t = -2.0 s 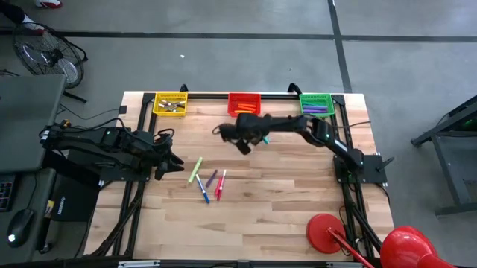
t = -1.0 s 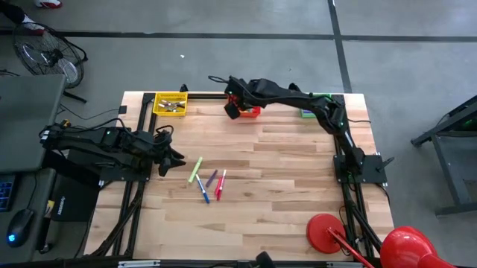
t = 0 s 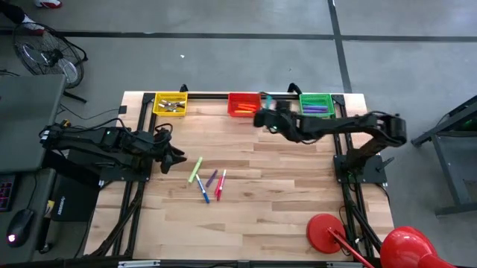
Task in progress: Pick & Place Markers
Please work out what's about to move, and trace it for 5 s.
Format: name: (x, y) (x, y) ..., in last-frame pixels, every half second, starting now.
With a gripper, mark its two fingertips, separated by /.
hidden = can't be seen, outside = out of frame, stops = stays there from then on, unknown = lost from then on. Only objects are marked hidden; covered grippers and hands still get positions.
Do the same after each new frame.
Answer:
teal marker: (268, 106) hidden hidden hidden (314, 106) (314, 106) (314, 104) (313, 103) hidden (314, 103) (314, 103)
robot's right gripper: (263, 109)/(264, 109) (286, 109)/(287, 110) (302, 102)/(302, 103) (310, 100)/(310, 101) (315, 103)/(315, 104) (314, 103)/(315, 105) (311, 97)/(312, 102) (310, 84)/(313, 89) (285, 88)/(290, 90) (265, 115)/(269, 113) (259, 142)/(263, 139)

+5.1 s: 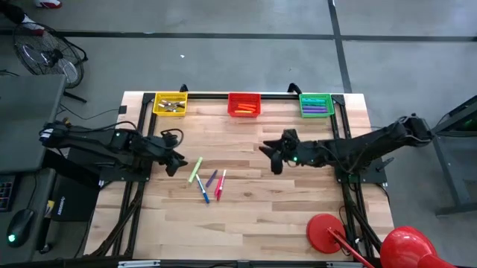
light green marker: (195, 170) (195, 170) (195, 170) (195, 170) (195, 170) (195, 170) (195, 170) (197, 171) (198, 171) hidden (222, 128)
robot's left gripper: (184, 157)/(187, 162) (187, 160)/(191, 165) (187, 155)/(192, 159) (189, 160)/(196, 165) (188, 167)/(198, 173) (192, 164)/(201, 170) (191, 168)/(200, 174) (194, 172)/(198, 174) (198, 169)/(200, 171) (209, 148)/(211, 149) (220, 126)/(222, 128)
robot's right gripper: (259, 147)/(263, 142) (259, 162)/(262, 155) (249, 160)/(251, 153) (252, 156)/(254, 149) (252, 158)/(254, 151) (252, 159)/(254, 152) (253, 159)/(255, 152) (254, 159)/(255, 152) (258, 160)/(259, 153) (251, 158)/(253, 152) (236, 154)/(238, 146)

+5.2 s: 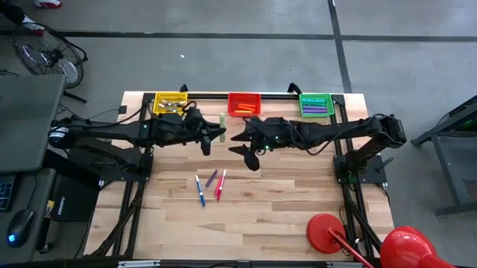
light green marker: (222, 128) (223, 128) (224, 129) (224, 129) (224, 130) (228, 126) (234, 118) (250, 112) (274, 107) (302, 101) (308, 104)
robot's left gripper: (224, 126)/(225, 128) (226, 125)/(227, 128) (227, 127)/(228, 130) (228, 129)/(228, 131) (228, 129)/(228, 132) (227, 127)/(229, 135) (207, 116)/(210, 124) (201, 120)/(203, 128) (200, 123)/(203, 131) stops
robot's right gripper: (230, 148)/(231, 140) (226, 138)/(228, 130) (219, 139)/(221, 131) (217, 139)/(218, 133) (217, 136)/(217, 134) (218, 136)/(218, 134) (224, 128)/(225, 126) (241, 116)/(242, 116) (265, 111)/(266, 111) (287, 101)/(288, 102) (303, 99)/(303, 100)

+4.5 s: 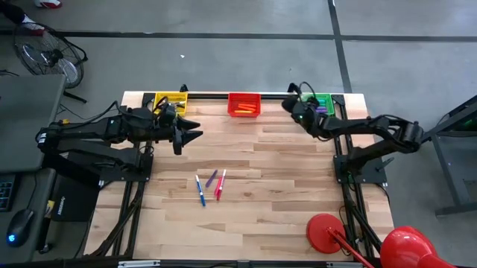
light green marker: (302, 101) (308, 104) (313, 106) (316, 106) (316, 107) (316, 107) hidden hidden hidden hidden (317, 107)
robot's left gripper: (200, 124)/(203, 131) (200, 125)/(203, 131) (200, 124)/(203, 131) (200, 125)/(204, 131) (202, 126)/(205, 132) (202, 126)/(205, 132) (202, 127)/(205, 133) (198, 128)/(201, 134) (191, 128)/(194, 135) (184, 127)/(187, 134) (183, 130)/(186, 137)
robot's right gripper: (287, 101)/(288, 102) (303, 99)/(303, 100) (308, 102)/(308, 104) (311, 103)/(311, 105) (311, 102)/(311, 106) (308, 96)/(309, 101) (304, 88)/(305, 92) (302, 80)/(305, 82) (284, 85)/(287, 84) (262, 99)/(266, 95) (237, 135)/(239, 128)

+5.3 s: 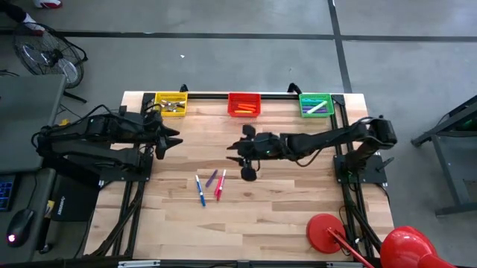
robot's right gripper: (227, 156)/(227, 150) (229, 175)/(227, 169) (227, 178)/(224, 173) (229, 177)/(225, 173) (234, 178)/(227, 170) (237, 183)/(228, 177) (229, 180)/(221, 174) (232, 178)/(223, 172) (235, 184)/(227, 178) (229, 197)/(224, 190) (237, 205)/(233, 200)

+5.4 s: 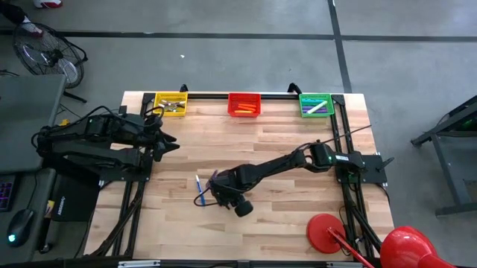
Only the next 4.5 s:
white marker with red cap: hidden hidden hidden hidden hidden (212, 147) (203, 127) stops
robot's left gripper: (176, 139)/(180, 145) (176, 139)/(179, 146) (176, 140)/(179, 146) (176, 140)/(179, 146) (176, 139)/(179, 146) (187, 133)/(188, 141) (207, 134)/(207, 144) (214, 124)/(214, 135) (214, 125)/(214, 127) (215, 127)/(215, 128)
robot's right gripper: (237, 202)/(234, 198) (236, 199)/(236, 198) (236, 199)/(236, 199) (237, 190)/(237, 190) (233, 176)/(233, 176) (212, 149)/(212, 149) (202, 125)/(202, 125) (201, 125)/(201, 125) (201, 124)/(201, 124) (200, 125)/(201, 121)

